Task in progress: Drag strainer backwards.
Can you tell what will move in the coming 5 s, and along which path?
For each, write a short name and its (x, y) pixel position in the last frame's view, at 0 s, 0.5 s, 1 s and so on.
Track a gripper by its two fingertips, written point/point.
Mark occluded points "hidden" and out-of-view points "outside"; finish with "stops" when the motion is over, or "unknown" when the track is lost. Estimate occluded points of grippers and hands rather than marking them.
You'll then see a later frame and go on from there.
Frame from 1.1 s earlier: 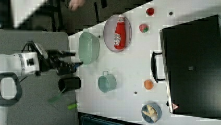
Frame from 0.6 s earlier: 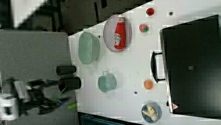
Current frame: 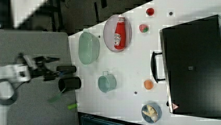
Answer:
green oval strainer: (89, 48) (89, 48) (89, 48) (89, 51) (89, 56) (90, 62) (90, 68) (91, 76) (92, 84) (92, 89) (93, 93)
black robot gripper: (60, 59)/(69, 71) (72, 59)/(77, 71) (83, 58)/(84, 70) (89, 54)/(89, 66) (92, 57)/(91, 69) (92, 64)/(91, 76) (93, 71)/(92, 83) (93, 79)/(93, 91) (93, 87)/(94, 99) (92, 91)/(92, 103) (89, 93)/(90, 105)

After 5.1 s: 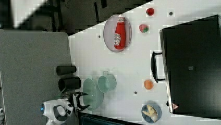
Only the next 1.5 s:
black robot gripper: (88, 94)/(90, 105) (64, 75)/(71, 89) (68, 62)/(77, 76) (83, 51)/(93, 64)

